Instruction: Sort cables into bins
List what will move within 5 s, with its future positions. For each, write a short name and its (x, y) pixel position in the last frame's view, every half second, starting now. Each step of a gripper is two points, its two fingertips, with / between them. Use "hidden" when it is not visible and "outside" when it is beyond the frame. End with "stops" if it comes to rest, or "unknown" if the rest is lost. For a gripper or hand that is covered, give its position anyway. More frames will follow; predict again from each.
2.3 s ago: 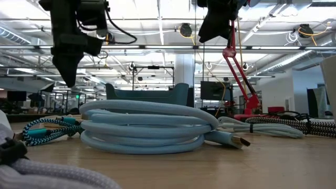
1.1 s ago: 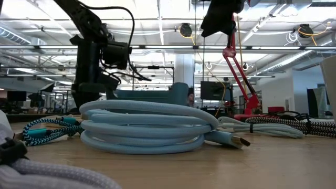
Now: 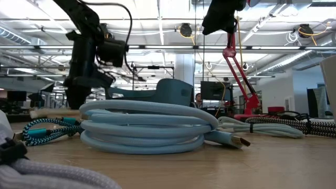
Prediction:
beige coiled cable: (67, 113) (95, 71) (142, 46) (145, 78) (143, 93) hidden hidden hidden hidden hidden hidden
robot's left gripper: (71, 115)/(71, 116) (93, 82)/(94, 82) (142, 50)/(143, 49) (140, 83)/(141, 82) (135, 98)/(136, 98) (133, 108)/(134, 108) (130, 111)/(131, 111) (132, 103)/(135, 104) (148, 63)/(149, 61) (163, 55)/(163, 55) (159, 94)/(159, 94)
robot's right gripper: (203, 25)/(204, 32) (199, 22)/(200, 30) (193, 16)/(195, 24) (197, 16)/(199, 24) (203, 20)/(204, 28) (203, 21)/(205, 28) (203, 21)/(205, 28) (203, 21)/(205, 28) (204, 21)/(205, 28) (211, 27)/(211, 34) (219, 24)/(219, 31)

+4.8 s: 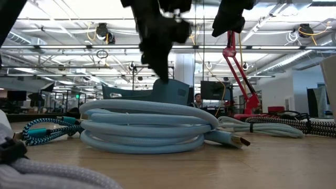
robot's left gripper: (164, 84)/(164, 84) (156, 98)/(156, 98) (162, 97)/(162, 97) (165, 96)/(165, 96) (166, 94)/(166, 94) (175, 92)/(175, 92) (175, 103)/(175, 103) (173, 102)/(173, 102) (177, 69)/(177, 69) (163, 7)/(163, 7) outside
robot's right gripper: (215, 27)/(215, 34) (221, 17)/(221, 24) (219, 18)/(219, 25) (215, 14)/(216, 22) (215, 15)/(216, 22) (216, 16)/(216, 23) (215, 17)/(216, 24) (215, 17)/(216, 24) (217, 18)/(217, 25) (222, 16)/(222, 24) (216, 11)/(218, 20)

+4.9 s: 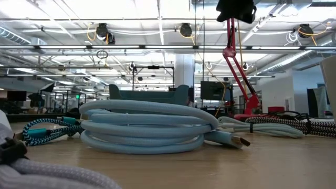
robot's left gripper: outside outside outside (6, 1)/(6, 0) (25, 4)/(25, 3) (22, 3)/(21, 1) (17, 1)/(17, 0) (14, 1)/outside (15, 1)/outside (16, 1)/(16, 0) outside
robot's right gripper: (218, 10)/(219, 19) (215, 8)/(217, 17) (219, 7)/(222, 16) (270, 88)/(274, 92) (298, 100)/(301, 105) (318, 101)/(319, 108) (332, 136)/(332, 138) (331, 150)/(334, 149) (331, 149)/(332, 148) (284, 87)/(285, 88) outside

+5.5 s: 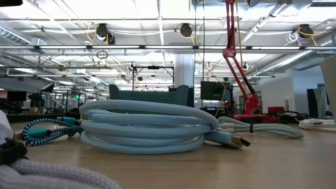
robot's left gripper: outside outside outside outside outside outside outside (5, 1)/outside outside (33, 29)/(33, 27) (59, 39)/(59, 38)
robot's right gripper: outside outside outside outside outside outside outside outside (218, 45)/(225, 55) (225, 83)/(231, 91) (247, 90)/(251, 98)

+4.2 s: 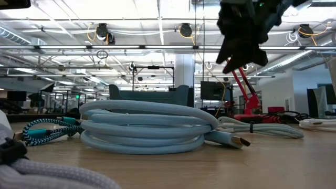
pale green bundled cable: (257, 128) (257, 128) (257, 127) (256, 127) (255, 127) (256, 103) (282, 18) hidden hidden hidden hidden
robot's left gripper: outside (47, 39)/(48, 38) (58, 39)/(58, 38) (45, 36)/(45, 34) (39, 35)/(39, 32) (44, 35)/(44, 33) (43, 34)/(43, 31) (33, 32)/(32, 29) stops
robot's right gripper: (218, 63)/(224, 72) (234, 88)/(239, 96) (247, 94)/(251, 101) (256, 130)/(258, 134) (261, 143)/(262, 143) (260, 121)/(260, 122) outside outside outside outside outside

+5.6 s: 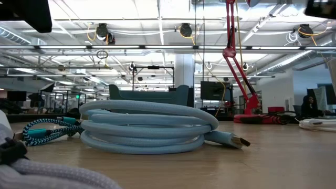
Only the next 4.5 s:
light blue coiled cable: (153, 128) (153, 128) (153, 128) (153, 127) (154, 128) (152, 137) (154, 145) (153, 151) (147, 154) (163, 156)
teal and black braided cable: (54, 131) (54, 131) (54, 131) (54, 131) (53, 131) (50, 132) (43, 133) (41, 132) (41, 132) hidden
lavender braided cable: (34, 168) (34, 168) (34, 168) (34, 168) (34, 168) (34, 168) (34, 168) (34, 168) (29, 172) (13, 182)
robot's left gripper: (44, 31)/(44, 28) (58, 22)/(58, 19) (50, 20)/(50, 16) (18, 8)/(17, 3) outside outside outside stops
robot's right gripper: outside outside/(235, 23) (178, 62)/(186, 82) (163, 104)/(172, 113) (170, 121)/(178, 125) (177, 136)/(185, 140) (182, 126)/(189, 140) (168, 114)/(178, 133) (185, 183)/(194, 185) (196, 180)/(197, 180)

